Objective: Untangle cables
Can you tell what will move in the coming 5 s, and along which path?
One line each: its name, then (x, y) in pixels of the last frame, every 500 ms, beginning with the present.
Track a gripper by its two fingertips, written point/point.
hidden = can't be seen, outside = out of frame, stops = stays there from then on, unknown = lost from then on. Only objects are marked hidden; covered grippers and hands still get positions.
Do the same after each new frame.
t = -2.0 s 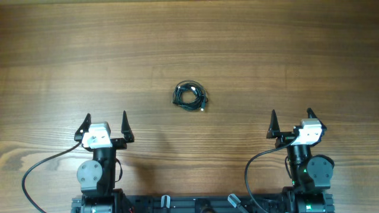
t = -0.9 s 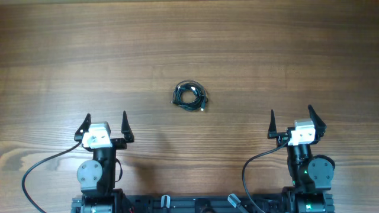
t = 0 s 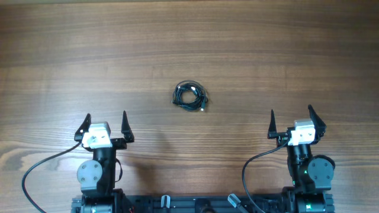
thin black cable: (189, 95) (189, 95) (189, 95) (189, 95) (189, 95) (189, 95) (190, 96) (189, 96) (180, 94) (172, 96) (175, 96)
black USB cable: (191, 98) (191, 98) (191, 98) (191, 98) (191, 98) (191, 98) (191, 98) (190, 98) (180, 98) (169, 102) (174, 103)
coiled thin black cable: (189, 96) (189, 96) (189, 96) (189, 96) (189, 96) (189, 96) (190, 97) (189, 98) (179, 98) (169, 101) (173, 102)
robot's left gripper: (91, 114)/(123, 112) (91, 114)/(124, 112) (94, 114)/(126, 112) (95, 101)/(128, 100) (129, 70)/(157, 72) (153, 83)/(169, 78) (171, 86)/(182, 84) (176, 90)/(180, 90) (183, 94)/(183, 94) (180, 78)/(180, 78) (172, 66)/(172, 66)
robot's right gripper: (273, 110)/(308, 106) (265, 113)/(299, 104) (249, 123)/(278, 108) (246, 114)/(271, 97) (238, 88)/(256, 81) (232, 87)/(248, 89) (234, 86)/(249, 90) (234, 86)/(250, 90) (234, 86)/(250, 90) (224, 83)/(236, 85) (194, 101)/(206, 102)

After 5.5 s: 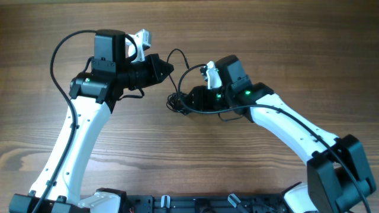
thin black cable: (178, 95) (177, 95) (177, 96) (186, 105) (183, 109) (182, 112) (184, 114) (176, 88) (160, 66) (148, 56) (109, 62)
black USB cable: (178, 104) (182, 104) (189, 105) (201, 109) (195, 112) (195, 115) (197, 116) (195, 96) (205, 85) (217, 79) (159, 99)
coiled thin black cable: (177, 103) (181, 103) (188, 103) (198, 107) (193, 109) (192, 112) (194, 113) (178, 80) (158, 60) (157, 54) (122, 72)
robot's left gripper: (172, 67)/(172, 67) (172, 68)/(172, 68) (144, 67)/(144, 67) (122, 87)/(137, 80) (153, 88)/(167, 85) (174, 103)/(183, 101) (183, 111)/(183, 111) (157, 60)/(157, 60) (120, 47)/(120, 47) (105, 35)/(105, 35) (85, 25)/(85, 25)
robot's right gripper: (184, 102)/(194, 102) (180, 100)/(187, 100) (194, 101)/(194, 101) (204, 96)/(205, 96) (193, 99)/(193, 99) (195, 100)/(195, 100) (197, 100)/(198, 100) (229, 106)/(230, 106) (252, 98)/(253, 98) (286, 89)/(287, 89) (272, 76)/(281, 83)

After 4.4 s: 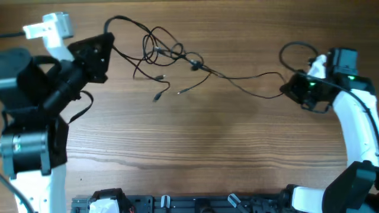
thin black cable: (153, 56) (114, 61) (137, 69) (138, 73) (137, 68) (198, 92) (204, 97) (203, 100) (203, 100) (202, 93) (180, 65)
black USB cable: (225, 76) (167, 96) (170, 105) (162, 110) (169, 108) (192, 101) (191, 109) (191, 110) (191, 110) (188, 108) (173, 101)
coiled thin black cable: (161, 52) (127, 69) (162, 91) (158, 98) (159, 92) (171, 104) stops
robot's left gripper: (111, 36)/(111, 36) (84, 29)/(84, 29) (112, 36)/(112, 36) (119, 46)/(119, 46) (116, 44)/(116, 44) (106, 48)/(106, 48) (145, 69)/(149, 69) (179, 88)/(189, 89) (192, 85)/(205, 99) (197, 95)/(197, 95) (174, 20)/(174, 20)
robot's right gripper: (282, 89)/(282, 89) (276, 79)/(284, 86) (211, 70)/(220, 61) (175, 96)/(179, 79) (169, 88)/(169, 88) (249, 88)/(249, 88) (231, 82)/(251, 87) (238, 82)/(259, 89) stops

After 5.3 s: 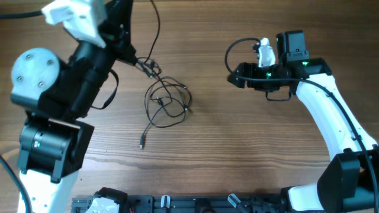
thin black cable: (148, 38) (147, 41) (136, 40) (92, 35) (62, 56) (28, 78) (45, 70) (45, 81) (46, 91) (46, 98) (46, 98)
black USB cable: (159, 94) (158, 95) (165, 96) (197, 93) (209, 96) (218, 105) (218, 105) (218, 105) (218, 106) (218, 105) (216, 101)
robot's left gripper: outside outside outside outside outside outside outside outside/(21, 15) (124, 60)/(153, 58) (191, 73)/(206, 82) (199, 78)/(199, 78)
robot's right gripper: (227, 78)/(245, 80) (174, 85)/(185, 63) (184, 82)/(185, 82) (237, 87)/(237, 87) (261, 90)/(261, 91) (269, 91)/(269, 91) (269, 91)/(269, 91) (265, 87)/(265, 87) (252, 69)/(269, 74) (251, 74)/(269, 79) (252, 75)/(270, 80)

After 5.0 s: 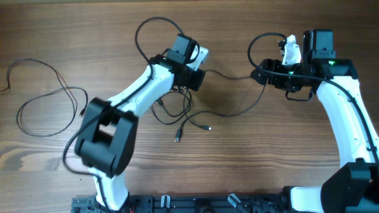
black USB cable: (216, 101) (140, 82) (73, 69) (58, 80) (60, 89) stops
coiled thin black cable: (170, 100) (169, 100) (167, 99) (164, 99) (164, 99) (164, 99) (164, 99) (143, 87) (92, 57) (53, 35) (60, 48)
robot's left gripper: (199, 78)/(199, 78) (150, 18)/(150, 18) outside outside outside (67, 67)/(87, 44) (142, 93)/(163, 81) (159, 98)/(169, 87) (119, 28)/(119, 28) outside (37, 16)/outside
robot's right gripper: (252, 75)/(270, 80) (255, 77)/(274, 82) (255, 78)/(274, 83) (255, 81)/(274, 86) (255, 83)/(274, 88) stops

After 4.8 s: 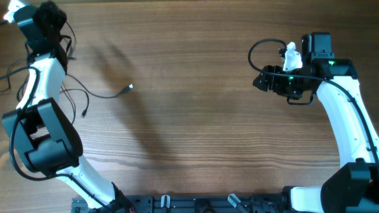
coiled thin black cable: (61, 43) (59, 56) (57, 59) stops
robot's left gripper: (44, 13)/outside (14, 9)/outside (73, 80)/(107, 65) (86, 93)/(120, 82) (86, 93)/(120, 82) (86, 93)/(120, 82) (86, 93)/(120, 82) (86, 93)/(120, 82) (86, 93)/(120, 82) (81, 89)/(116, 80) (93, 87)/(129, 92)
robot's right gripper: (255, 83)/(274, 89) (253, 81)/(278, 88) (268, 83)/(299, 88) (295, 101)/(336, 102) (296, 100)/(337, 101) (288, 90)/(327, 87) (272, 108)/(302, 106) stops

